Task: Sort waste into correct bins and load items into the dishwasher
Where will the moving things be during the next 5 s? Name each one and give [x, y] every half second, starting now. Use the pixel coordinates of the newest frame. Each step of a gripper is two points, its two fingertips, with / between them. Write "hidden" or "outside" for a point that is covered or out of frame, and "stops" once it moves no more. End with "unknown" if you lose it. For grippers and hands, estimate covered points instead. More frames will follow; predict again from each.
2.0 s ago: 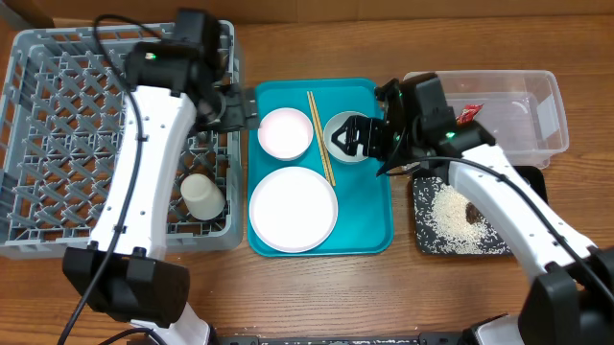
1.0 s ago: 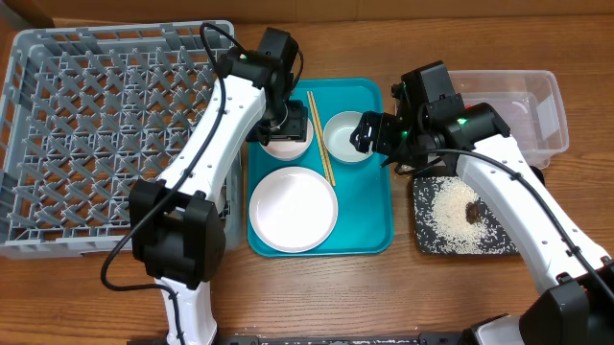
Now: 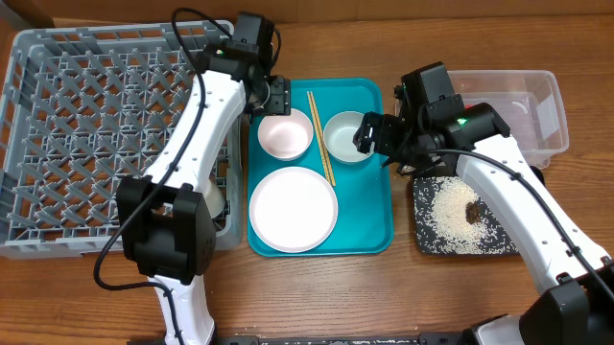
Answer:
pink bowl: [285, 133] [285, 133] [286, 133] [292, 127] [284, 101] [243, 62] [222, 49] [208, 45] [190, 44] [181, 55] [178, 55]
robot's left gripper: [251, 106]/[284, 105] [254, 125]/[281, 126] [261, 125]/[269, 125] [265, 126]/[265, 126] [260, 110]/[260, 110] [199, 58]/[199, 58] [188, 49]/[188, 49] [161, 46]/[161, 46] [148, 39]/[148, 39] [171, 50]/[171, 50] [168, 50]/[168, 50]

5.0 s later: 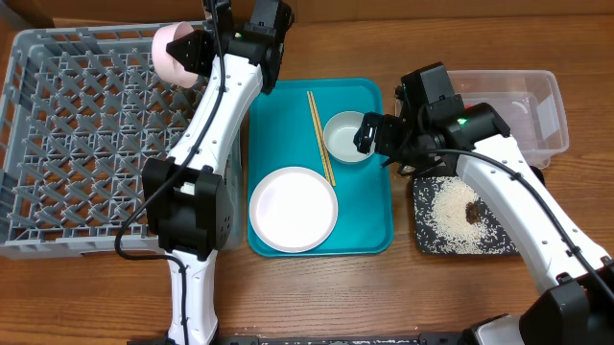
pink bowl: [178, 55] [171, 61] [151, 44] [176, 46] [199, 47] [216, 46] [205, 52] [194, 57] [183, 63] [182, 63] [182, 50]
robot's left gripper: [168, 50]/[168, 50] [157, 56]/[157, 56] [138, 45]/[138, 45] [152, 45]/[152, 45] [189, 48]/[189, 48] [200, 45]/[200, 45] [175, 45]/[175, 45] [185, 55]/[185, 55] [179, 59]/[179, 59] [179, 60]/[179, 60] [172, 52]/[172, 52]

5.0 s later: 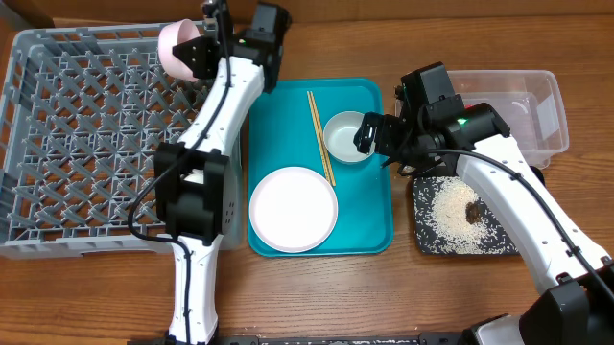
pink bowl: [182, 50] [180, 51] [189, 50] [198, 54] [209, 76] [210, 84] stops
robot's left gripper: [172, 52]/[172, 52] [170, 50]/[170, 50] [176, 53]/[176, 53] [190, 48]/[199, 54] [229, 55]/[238, 61] [221, 76]/[234, 83] [315, 88]/[332, 90] [341, 125]/[352, 126] [334, 106]/[353, 109] [325, 115]/[342, 120] [330, 128]/[330, 128]

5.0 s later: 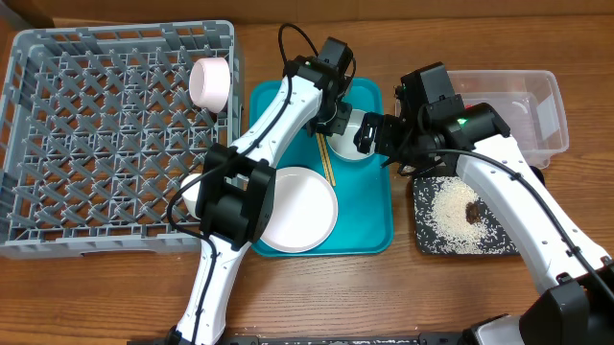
grey-white bowl: [351, 135] [287, 97] [204, 96] hidden [171, 120] [183, 122] [189, 123] [194, 124] hidden [213, 162] [213, 162]
robot's left gripper: [330, 128]/[330, 128] [250, 92]/[250, 92] [151, 134]/[151, 134] [130, 118]/[130, 118] [163, 112]/[163, 112] [172, 113]/[176, 116] [179, 115]/[201, 124] [201, 104]/[233, 115] [205, 104]/[242, 110] [221, 126]/[254, 129] [208, 96]/[247, 100]

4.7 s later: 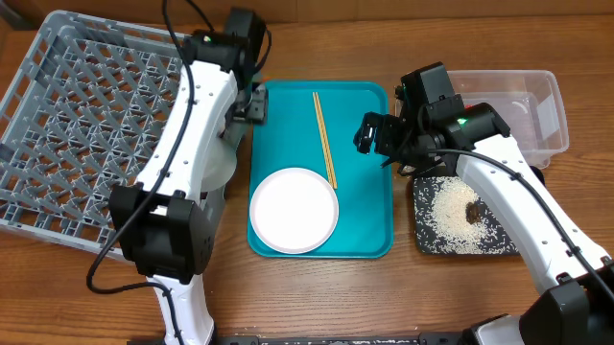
pink bowl: hidden hidden hidden hidden [213, 103] [210, 101] [202, 94] stops
grey-white bowl: [213, 162] [213, 162] [213, 162] [213, 162] hidden hidden [201, 156] stops
robot's left gripper: [220, 114]/[253, 117] [211, 88]/[252, 94] [236, 69]/[271, 84] [249, 82]/[279, 97] [253, 74]/[284, 89] [254, 74]/[283, 88] [240, 61]/[270, 74] [244, 58]/[281, 70] [296, 104]/[329, 107] [284, 141]/[313, 149] [286, 149]/[306, 165]

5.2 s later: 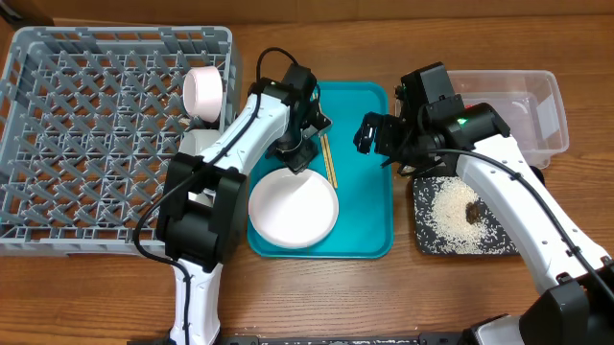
pale pink plate: [294, 208] [319, 202] [313, 209] [278, 108] [176, 38] [130, 31] [132, 44] [127, 52] [128, 50] [140, 64] [157, 72]
wooden chopstick: [326, 140] [335, 141] [338, 133] stops
robot's left gripper: [286, 154]/[302, 169] [290, 174]/[291, 175] [286, 179]/[286, 179] [232, 85]/[232, 85] [116, 44]/[116, 44] [111, 50]/[112, 50] [113, 52]/[113, 52] [112, 58]/[112, 58] [114, 54]/[115, 54] [117, 69]/[148, 68] [178, 40]/[222, 42]

